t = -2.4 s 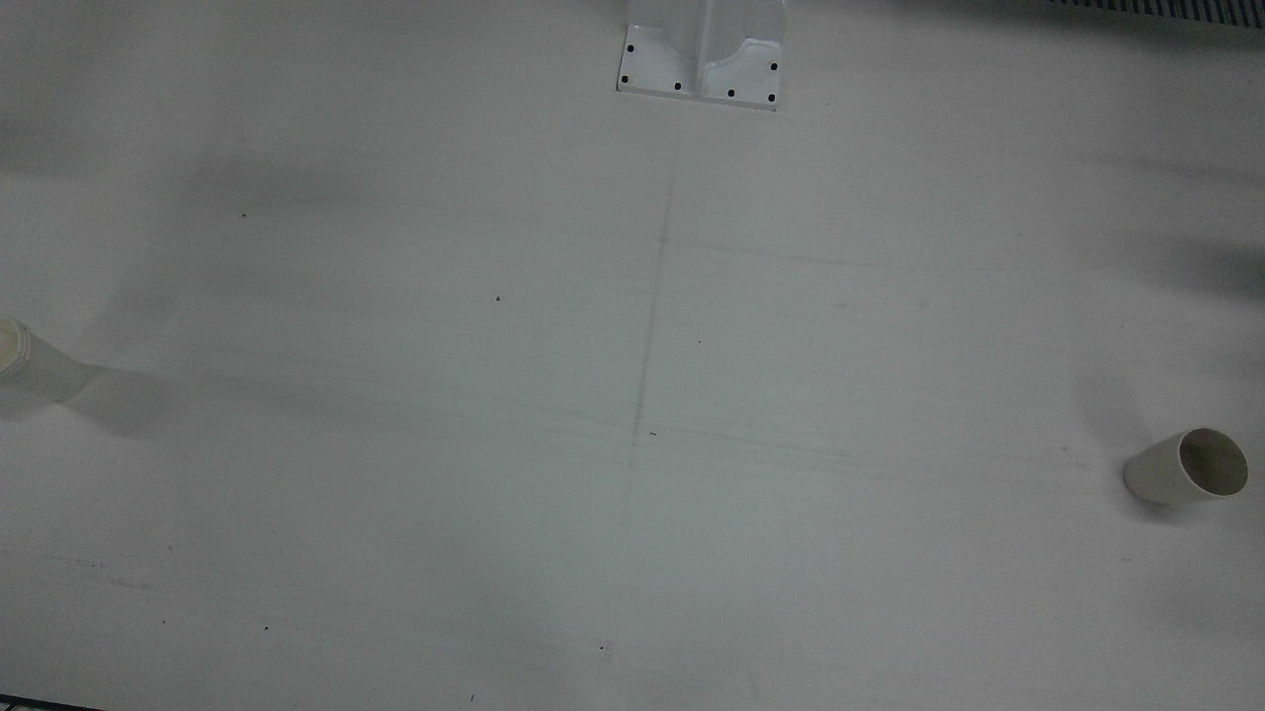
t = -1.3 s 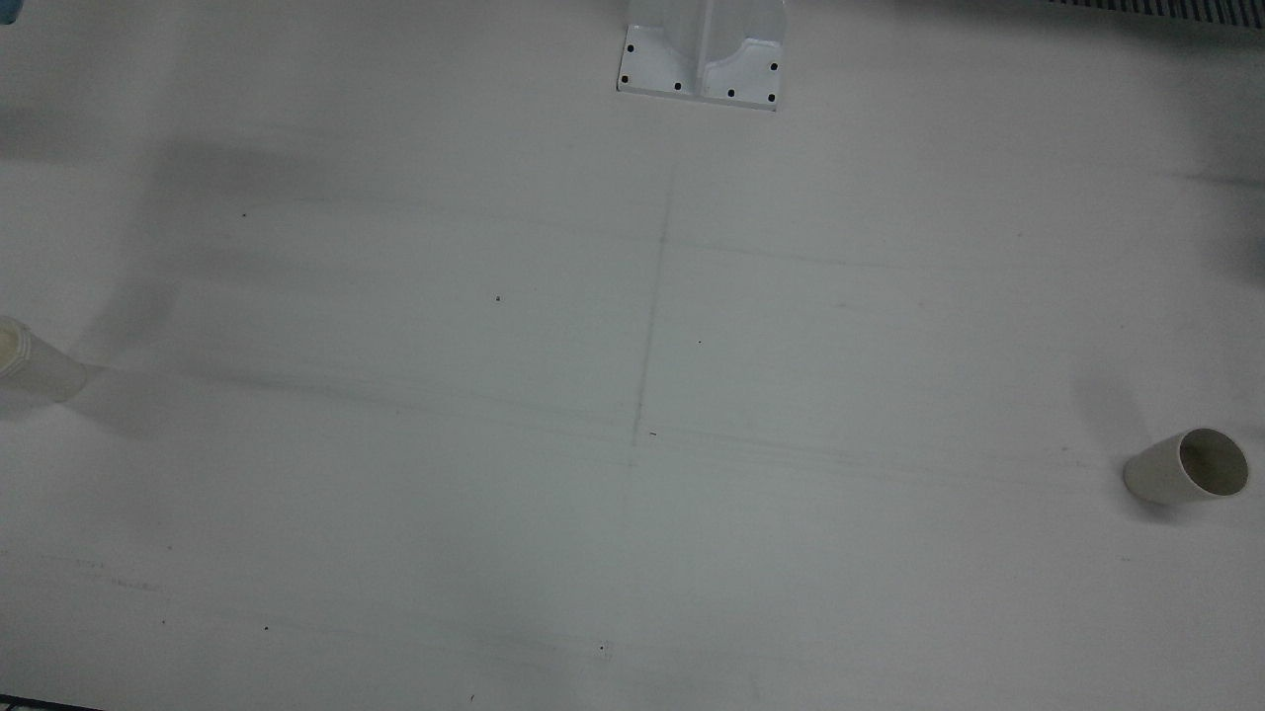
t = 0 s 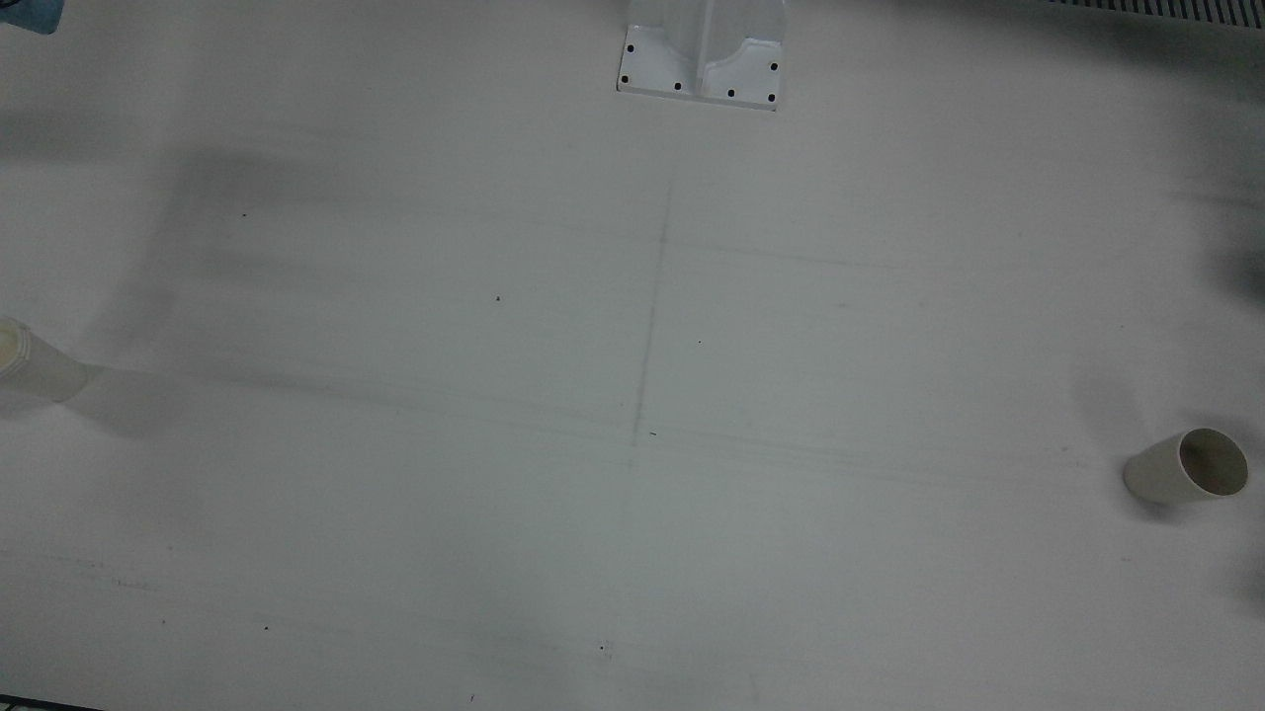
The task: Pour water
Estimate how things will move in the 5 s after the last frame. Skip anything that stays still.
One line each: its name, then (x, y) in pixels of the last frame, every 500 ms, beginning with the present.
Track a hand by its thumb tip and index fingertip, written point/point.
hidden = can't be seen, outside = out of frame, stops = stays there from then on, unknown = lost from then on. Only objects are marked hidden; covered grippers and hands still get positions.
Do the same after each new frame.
right robot hand: outside outside outside (1166, 389)/(1192, 560) (1163, 394)/(1186, 530) (1160, 399)/(1179, 499) (1157, 407)/(1178, 484) (1154, 419)/(1181, 485) (1152, 427)/(1184, 485) (1149, 421)/(1185, 481) (1155, 416)/(1194, 477)

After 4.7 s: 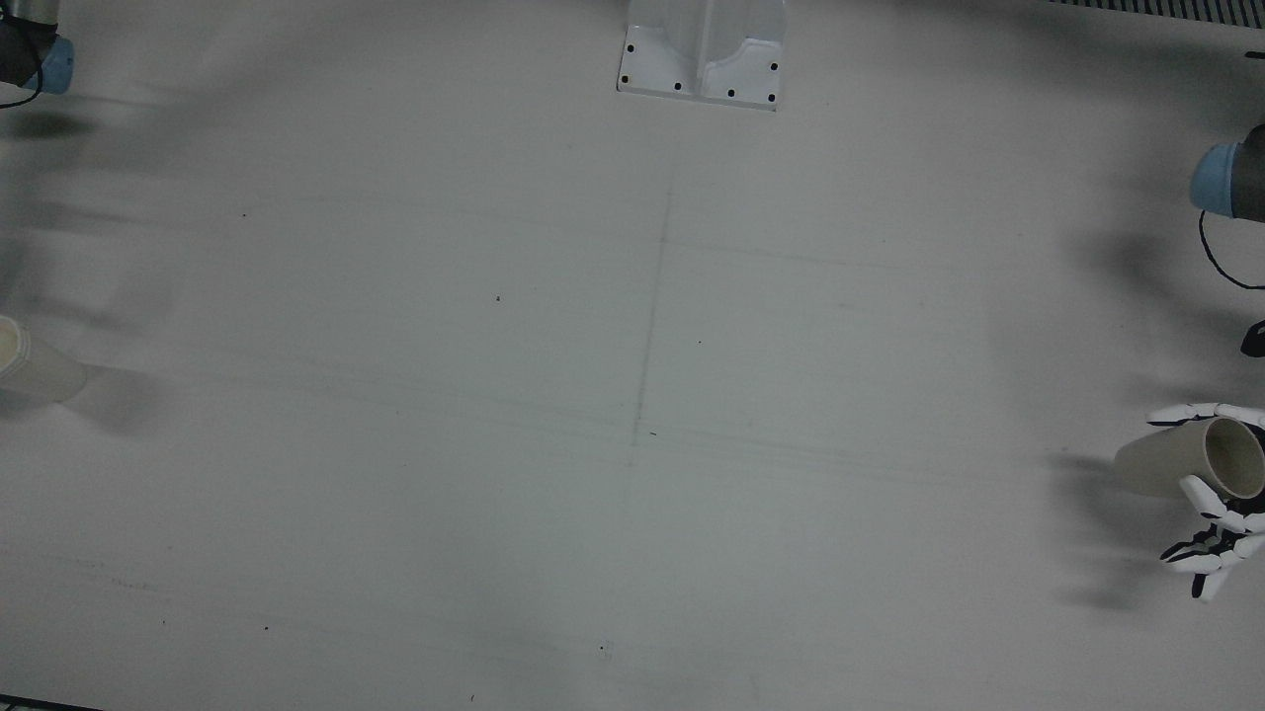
white paper cup: (32, 363) (32, 361) (33, 359) (34, 357) hidden hidden hidden hidden hidden (526, 205) (464, 176)
beige cup: (1192, 460) (1202, 454) (1212, 448) (1201, 436) (1166, 419) (1130, 402) (968, 353) (755, 291) (681, 268) (624, 249) (616, 242)
left robot hand: outside outside outside (87, 332)/(22, 419) outside outside outside outside outside (555, 194)/(601, 255) (502, 163)/(541, 231)
right robot hand: (1148, 419)/(1186, 480) (1160, 414)/(1199, 474) (1172, 409)/(1213, 469) (1162, 398)/(1200, 457) (1127, 378)/(1160, 438) (1093, 359)/(1120, 418) (946, 310)/(939, 367) (755, 250)/(705, 304) (688, 228)/(630, 281) (636, 210)/(576, 264) (630, 202)/(565, 257)

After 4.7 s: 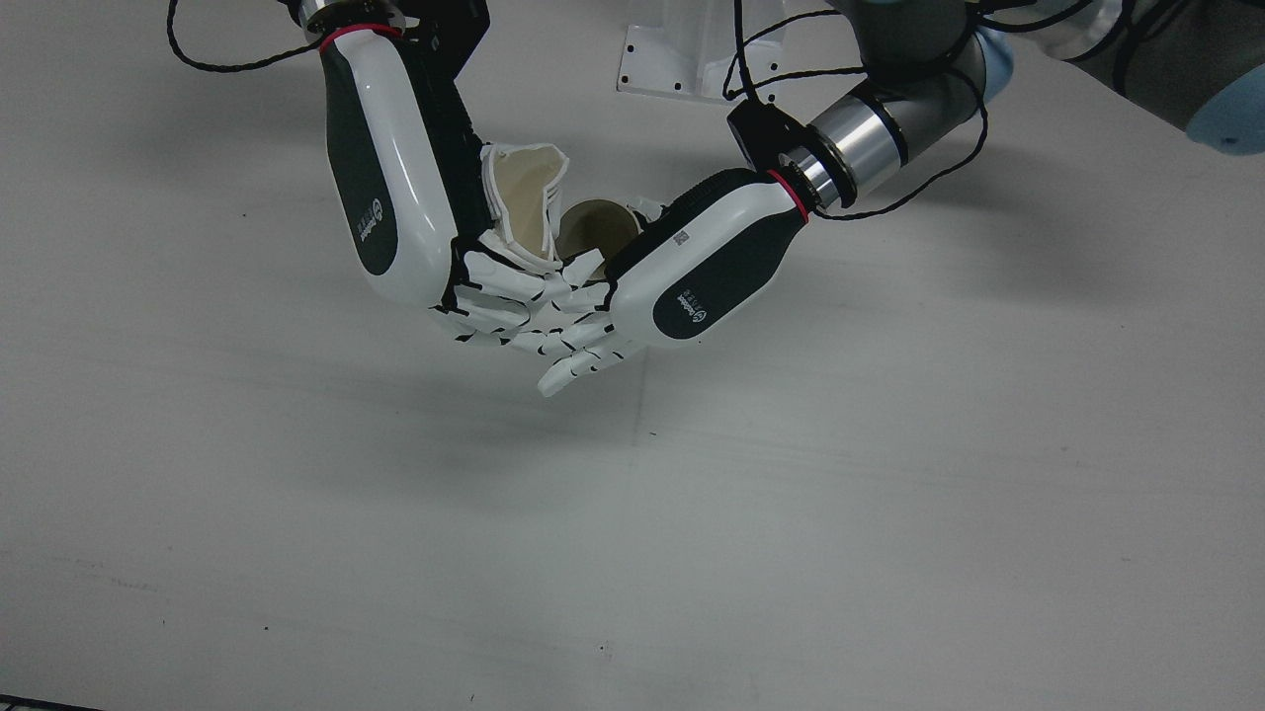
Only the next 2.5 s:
white paper cup: (526, 205) (429, 160) hidden hidden hidden hidden
beige cup: (601, 241) (647, 248) (915, 310) (1184, 372) (1249, 413) (1259, 449)
left robot hand: (555, 194)/(601, 255) (472, 146)/(508, 217) outside outside outside outside
right robot hand: (615, 203)/(553, 257) (659, 206)/(595, 262) (906, 264)/(887, 321) (1153, 322)/(1179, 380) (1208, 366)/(1243, 422) (1211, 407)/(1245, 458)

